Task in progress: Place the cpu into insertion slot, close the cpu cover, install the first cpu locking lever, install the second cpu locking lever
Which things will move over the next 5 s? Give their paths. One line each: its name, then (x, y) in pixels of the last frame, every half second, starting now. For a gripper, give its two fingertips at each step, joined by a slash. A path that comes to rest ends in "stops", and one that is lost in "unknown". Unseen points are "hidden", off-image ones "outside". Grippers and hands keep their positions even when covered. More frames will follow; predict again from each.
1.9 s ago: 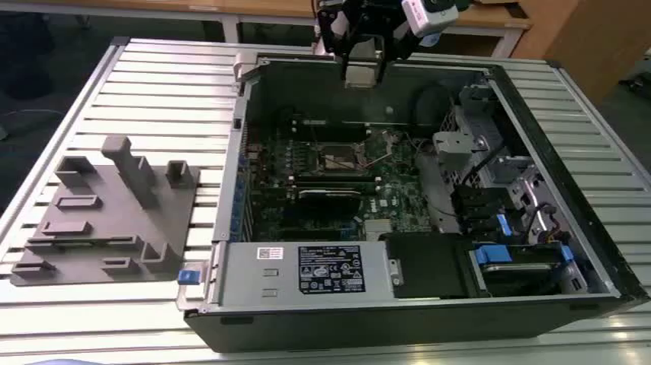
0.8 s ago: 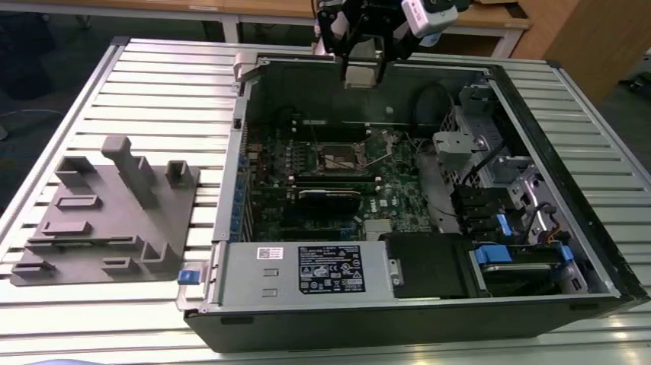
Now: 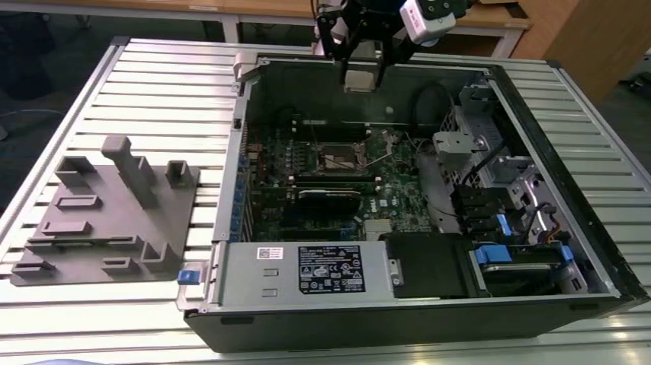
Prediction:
silver cpu chip: (359, 81) (359, 82) (359, 82) (358, 83) (358, 83) (358, 85) (358, 88) (357, 89) (356, 90) (355, 93) (354, 97)
gripper: (375, 82)/(345, 80) (375, 82)/(344, 80) (375, 83)/(344, 81) (374, 84)/(344, 82) (374, 84)/(344, 82) (374, 86)/(344, 84) (373, 89)/(343, 87) (373, 91)/(343, 89) (373, 91)/(343, 89) (371, 94)/(342, 92) (370, 99)/(341, 97)

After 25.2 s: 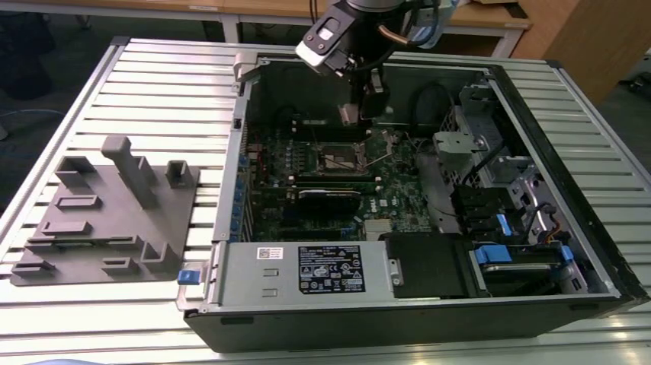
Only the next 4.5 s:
silver cpu chip: (354, 114) (354, 114) (354, 115) (355, 116) (355, 117) (354, 118) (354, 119) (353, 123) (352, 126) (351, 129)
gripper: (364, 127)/(358, 107) (363, 128)/(360, 108) (362, 129)/(361, 109) (362, 129)/(361, 109) (361, 130)/(362, 110) (361, 131)/(361, 111) (361, 133)/(360, 113) (361, 137)/(358, 117) (360, 140)/(357, 120) (359, 143)/(356, 123)

